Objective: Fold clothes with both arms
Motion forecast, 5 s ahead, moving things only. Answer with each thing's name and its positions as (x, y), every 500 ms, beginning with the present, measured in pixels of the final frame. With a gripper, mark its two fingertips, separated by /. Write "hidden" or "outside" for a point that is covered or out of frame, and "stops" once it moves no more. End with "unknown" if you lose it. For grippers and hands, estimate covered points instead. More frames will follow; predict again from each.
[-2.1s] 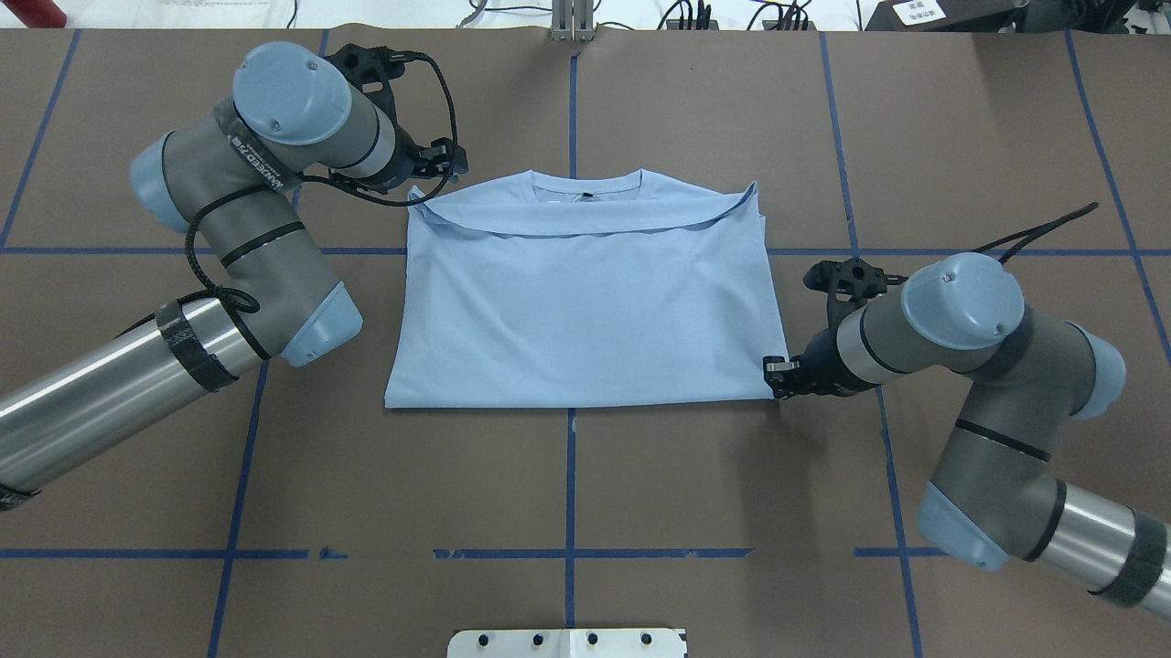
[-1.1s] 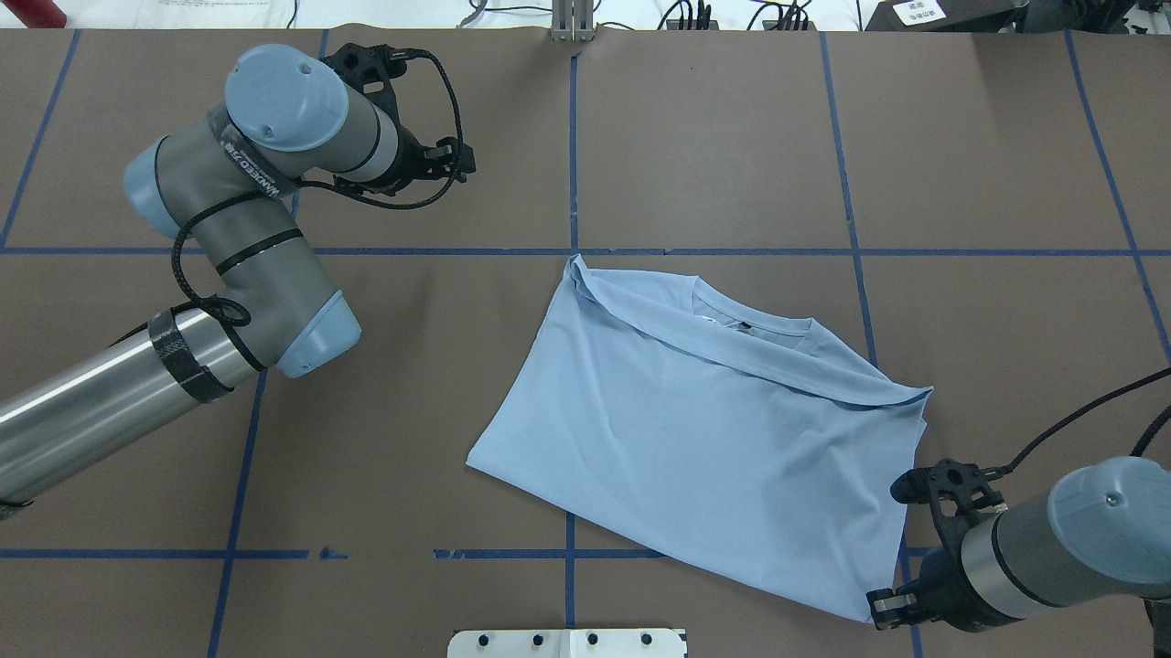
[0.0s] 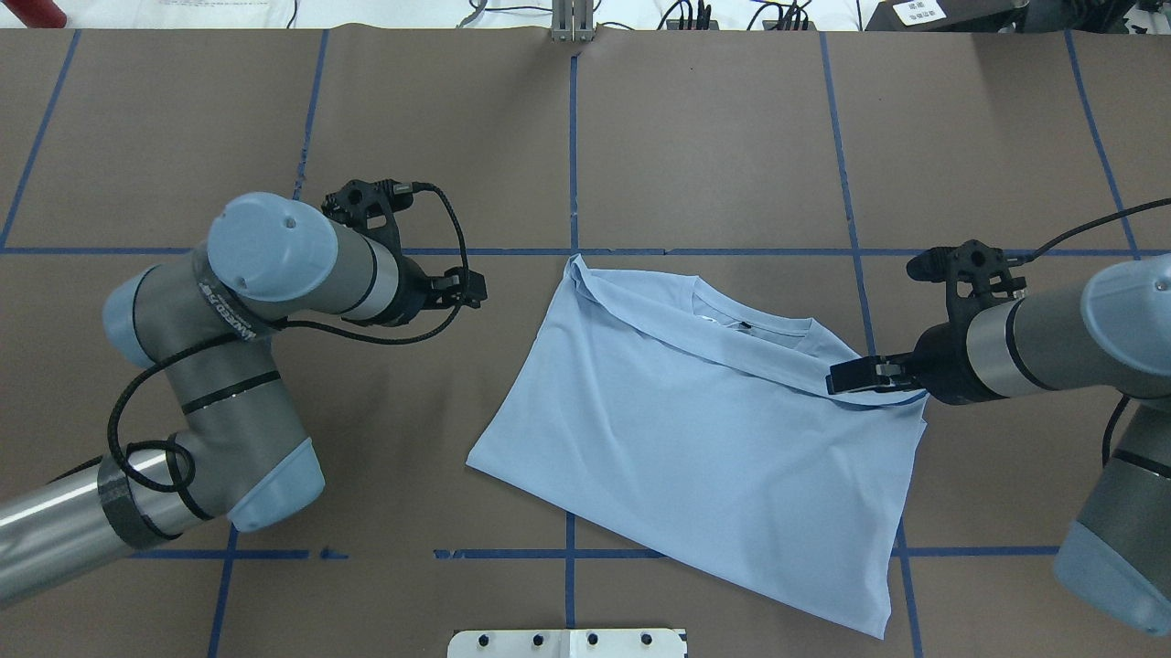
light blue T-shirt: (715, 439) (715, 439) (715, 439) (715, 439) (715, 439) (715, 438) (659, 407) (619, 364) (581, 320) (557, 291) (556, 285)
robot's left gripper: (412, 320)/(478, 305) (440, 429)/(503, 398) (455, 479)/(512, 443) (457, 470)/(506, 439) (473, 463)/(505, 442) (489, 446)/(492, 445) (447, 337)/(449, 336) (437, 229)/(439, 228) (433, 143)/(436, 142) (475, 111)/(477, 111) (467, 102)/(494, 94)
robot's right gripper: (830, 385)/(898, 382) (834, 339)/(904, 342) (828, 328)/(899, 334) (827, 321)/(897, 327) (831, 315)/(901, 323) (833, 314)/(903, 322) (833, 313)/(903, 321) (833, 304)/(904, 312) (829, 301)/(900, 309) (829, 302)/(900, 310) (822, 311)/(893, 317)

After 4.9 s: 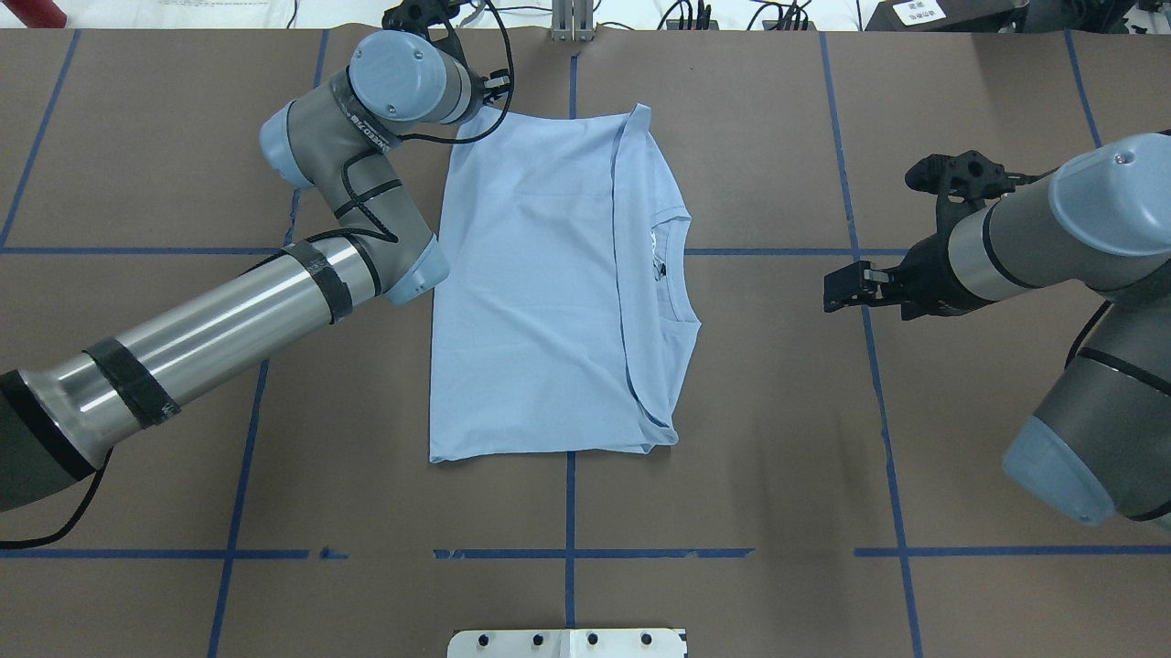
light blue T-shirt: (556, 285) (556, 285) (556, 285) (556, 285) (556, 285) (556, 285) (556, 285) (556, 285) (556, 285) (579, 300) (616, 323)
robot's left gripper: (475, 103)/(486, 99) (446, 99)/(504, 83) (405, 127)/(467, 114) (378, 157)/(443, 145) (380, 173)/(445, 161) (387, 182)/(451, 169) (393, 191)/(457, 178) (394, 193)/(458, 179) (396, 195)/(460, 181) (402, 203)/(465, 190) (404, 208)/(467, 195)
robot's right gripper: (827, 305)/(898, 312) (794, 324)/(865, 327) (688, 337)/(762, 332) (620, 380)/(691, 362) (592, 415)/(653, 387) (611, 414)/(650, 395) (627, 415)/(659, 399) (638, 409)/(648, 403) (652, 404)/(652, 403) (693, 401)/(694, 401) (791, 428)/(797, 426)

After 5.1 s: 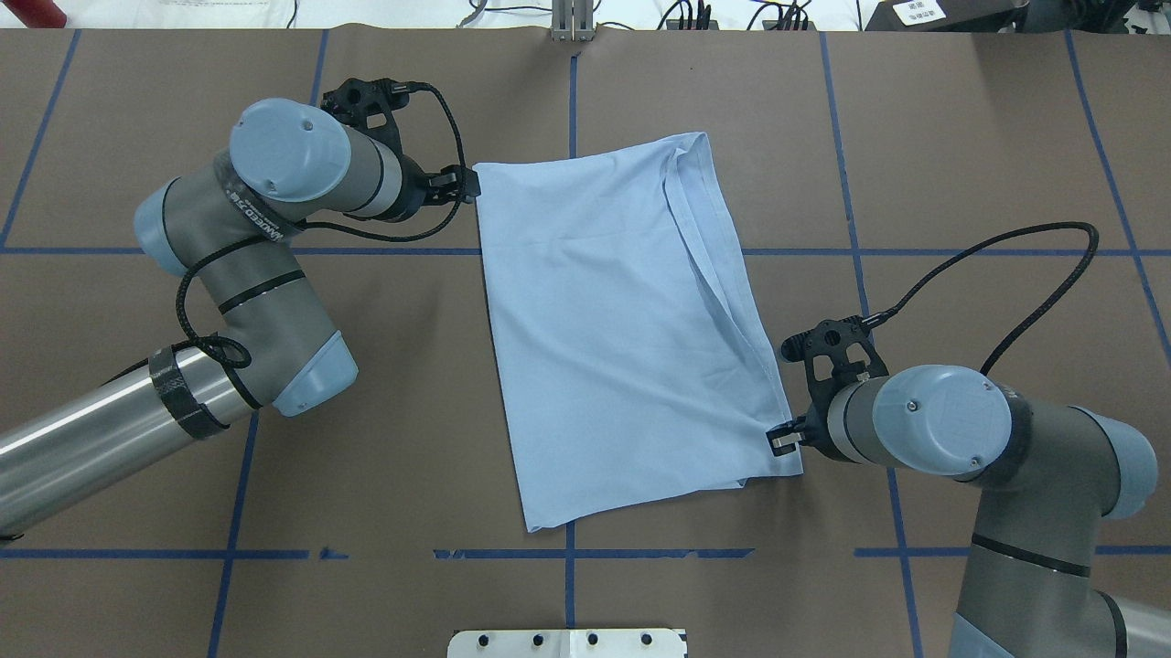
robot's left gripper: (405, 209)/(468, 196) (408, 210)/(472, 197) (412, 207)/(476, 194) (420, 201)/(484, 189) (423, 199)/(487, 186) (424, 198)/(488, 185) stops
robot's right gripper: (790, 427)/(806, 422) (718, 366)/(784, 350) (657, 279)/(722, 263) (680, 271)/(741, 251) (693, 275)/(754, 255) (699, 280)/(759, 260) (703, 284)/(762, 264) (705, 286)/(765, 267) (732, 269)/(792, 248) (752, 248)/(812, 227) (693, 210)/(752, 191)

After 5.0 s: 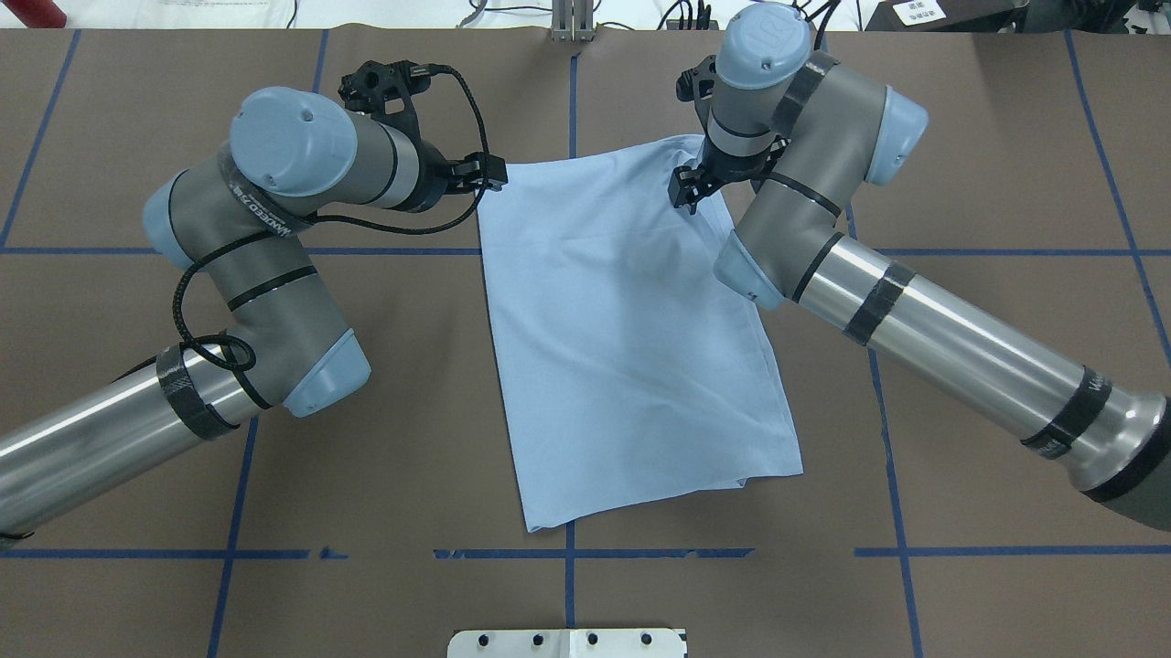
robot's left gripper: (432, 195)/(497, 182) (434, 195)/(498, 182) (434, 194)/(499, 181) (436, 195)/(500, 182) (438, 194)/(502, 181) (448, 214)/(511, 196) (495, 387)/(554, 350) (525, 520)/(580, 474) (521, 537)/(574, 493) stops
robot's right gripper: (694, 210)/(753, 191) (675, 209)/(733, 189) (681, 214)/(738, 194) (712, 199)/(769, 179) (719, 176)/(777, 156) (698, 174)/(757, 155) (742, 238)/(805, 231) (761, 277)/(828, 281) stops

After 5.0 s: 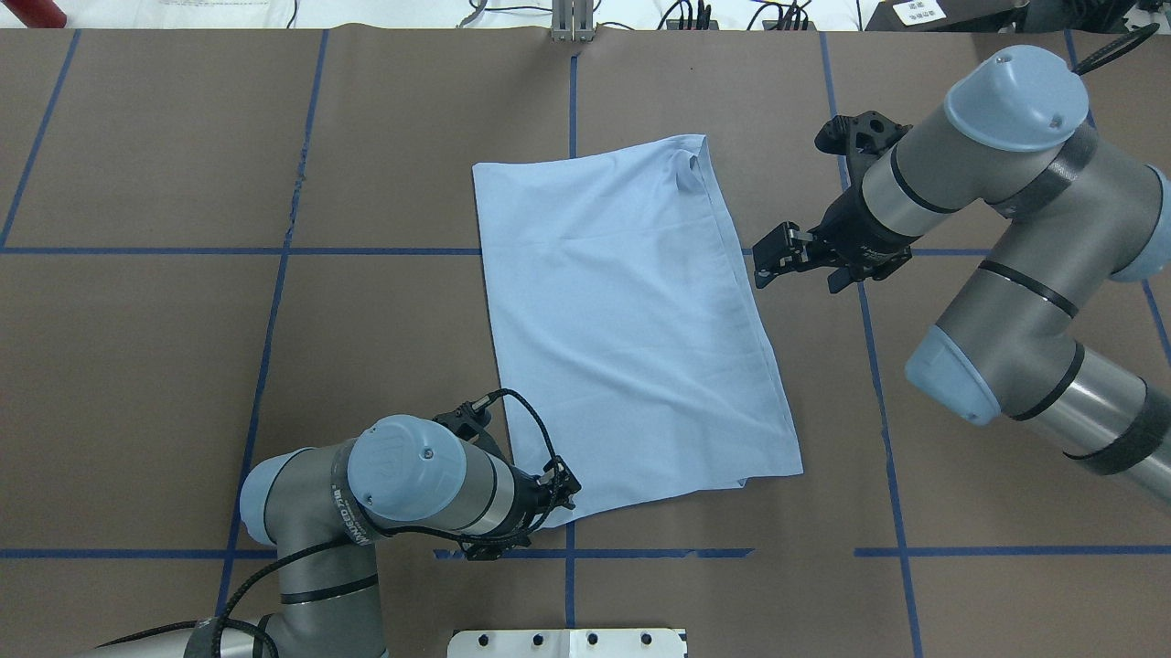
robot's left gripper: (530, 536)/(572, 501) (533, 533)/(569, 503) (547, 520)/(559, 511) (550, 511)/(552, 509) (538, 493)/(540, 492) (529, 500)/(532, 498) (532, 501)/(535, 500) stops
robot's right gripper: (759, 282)/(826, 287) (760, 283)/(827, 288) (761, 285)/(828, 290) (757, 291)/(824, 294) (732, 316)/(801, 325) (669, 394)/(739, 417) (660, 446)/(727, 475) (691, 461)/(756, 490) (693, 470)/(758, 498) (707, 478)/(741, 493) (712, 474)/(715, 475)

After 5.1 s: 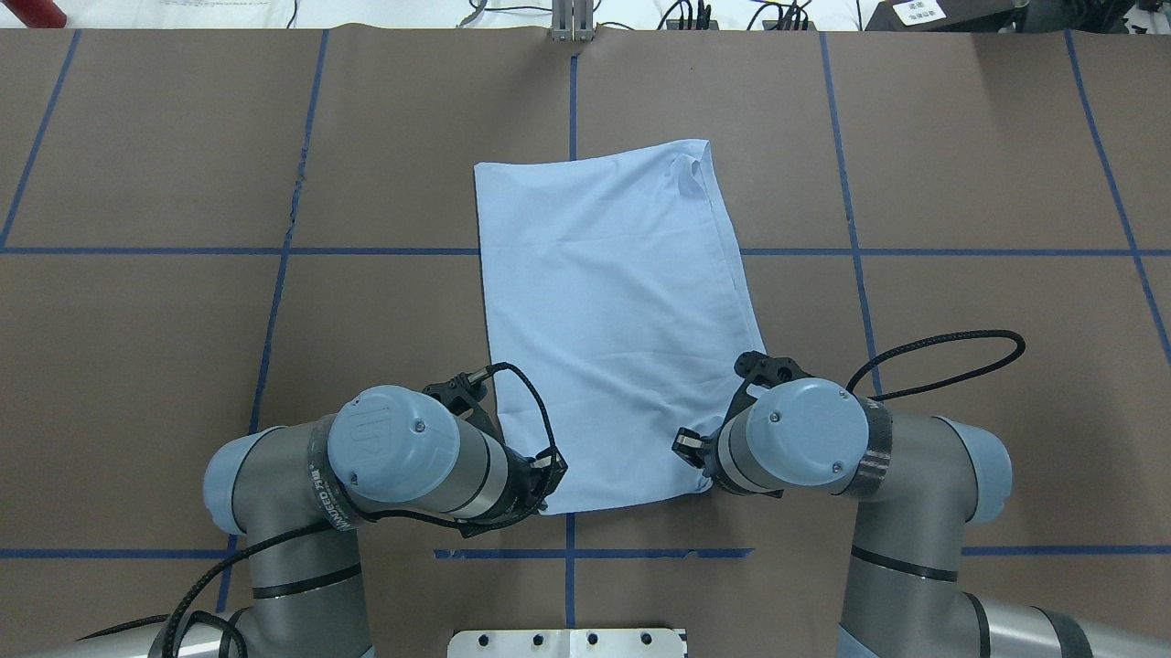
light blue T-shirt: (617, 331) (610, 339) (596, 398) (589, 412) (592, 378) (592, 356) (592, 346) (591, 336) stops
robot's left gripper: (540, 503)/(542, 501) (524, 506)/(526, 505) (506, 578)/(509, 576) (495, 566)/(498, 564) (487, 440)/(490, 439) (490, 319)/(492, 318) (451, 225)/(477, 209) (427, 213)/(483, 182) (381, 229)/(441, 200) stops
robot's right gripper: (708, 469)/(711, 470) (694, 467)/(697, 468) (692, 536)/(695, 537) (674, 538)/(677, 539) (660, 407)/(662, 409) (653, 307)/(655, 308) (669, 225)/(692, 240) (670, 182)/(726, 214) (642, 255)/(706, 277) (644, 302)/(710, 306) (680, 280)/(744, 277)

